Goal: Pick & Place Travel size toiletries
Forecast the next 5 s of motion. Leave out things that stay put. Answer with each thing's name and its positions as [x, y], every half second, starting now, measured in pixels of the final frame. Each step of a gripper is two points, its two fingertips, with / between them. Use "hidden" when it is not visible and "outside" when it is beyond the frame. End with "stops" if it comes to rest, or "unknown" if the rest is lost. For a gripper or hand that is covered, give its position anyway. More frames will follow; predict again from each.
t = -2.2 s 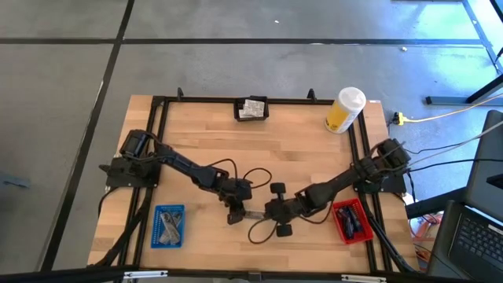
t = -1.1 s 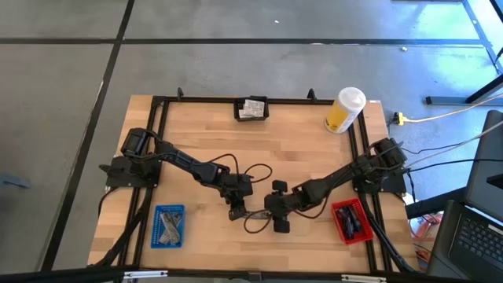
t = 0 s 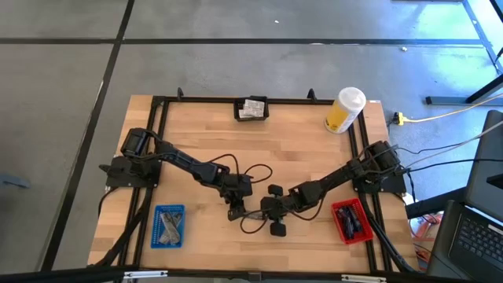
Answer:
robot's left gripper: [244, 211]/[244, 211] [240, 208]/[240, 214] [242, 207]/[241, 214] [248, 202]/[247, 210] [246, 207]/[245, 215] [246, 208]/[245, 215] [246, 207]/[245, 215] [247, 200]/[247, 207] [246, 201]/[246, 206] [248, 203]/[248, 208] [252, 207]/[251, 211]
robot's right gripper: [266, 217]/[266, 216] [271, 215]/[271, 215] [273, 212]/[273, 212] [274, 213]/[274, 212] [274, 218]/[274, 208] [274, 216]/[274, 210] [274, 213]/[274, 213] stops

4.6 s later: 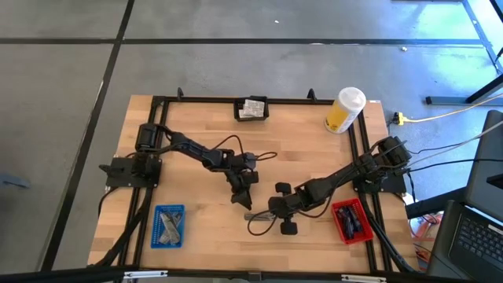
robot's left gripper: [250, 205]/[249, 210] [252, 207]/[251, 212] [252, 208]/[251, 213] [252, 208]/[252, 214] [249, 209]/[249, 214] [247, 212]/[248, 218] [245, 219]/[246, 224] [245, 220]/[245, 223] [245, 222]/[245, 222] [245, 221]/[245, 221] [239, 220]/[239, 220]
robot's right gripper: [274, 214]/[274, 214] [274, 214]/[274, 214] [274, 214]/[274, 214] [274, 215]/[274, 215] [274, 215]/[274, 215] [273, 214]/[273, 214] [273, 213]/[273, 213] [273, 213]/[273, 213] [273, 213]/[273, 213] [277, 214]/[276, 208] [287, 203]/[288, 193]

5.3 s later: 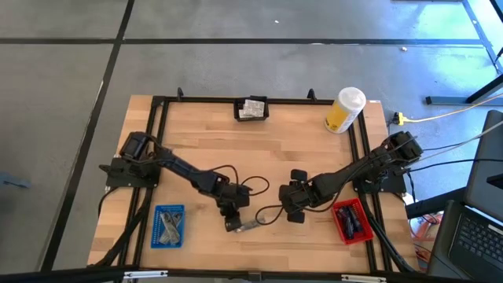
gray toiletry packet: [250, 225] [244, 215] [231, 213] [215, 213] [192, 226] hidden hidden hidden hidden hidden [173, 228]
robot's left gripper: [237, 224]/[237, 224] [234, 218]/[234, 218] [223, 216]/[223, 216] [207, 220]/[207, 220] [186, 234]/[186, 234] [168, 234]/[168, 234] [164, 235]/[164, 235] [167, 229]/[167, 229] [177, 206]/[184, 211] [193, 236]/[194, 244] [181, 259]/[182, 266]
robot's right gripper: [286, 201]/[287, 193] [286, 201]/[287, 194] [285, 198]/[286, 191] [282, 180]/[283, 176] [274, 167]/[275, 163] [268, 161]/[268, 157] [268, 162]/[268, 159] [267, 162]/[268, 159] [262, 165]/[263, 163] [260, 179]/[260, 179] [260, 179]/[260, 179]

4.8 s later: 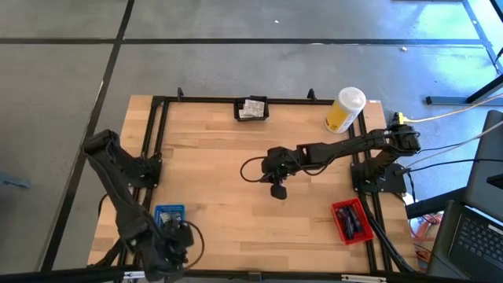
robot's left gripper: [188, 250]/[189, 257] [176, 259]/[177, 264] [173, 252]/[175, 256] [167, 250]/[169, 254] [168, 250]/[170, 254] [169, 244]/[171, 248] [168, 238]/[171, 242] [171, 237]/[173, 241] [202, 195]/[202, 195] [200, 180]/[200, 180] [194, 169]/[194, 169]
robot's right gripper: [261, 181]/[260, 181] [258, 178]/[258, 178] [258, 176]/[258, 176] [258, 176]/[258, 176] [258, 176]/[258, 176] [258, 176]/[258, 176] [258, 176]/[258, 176] [257, 177]/[257, 177] [259, 173]/[259, 173] [288, 162]/[288, 162] [305, 159]/[305, 159]

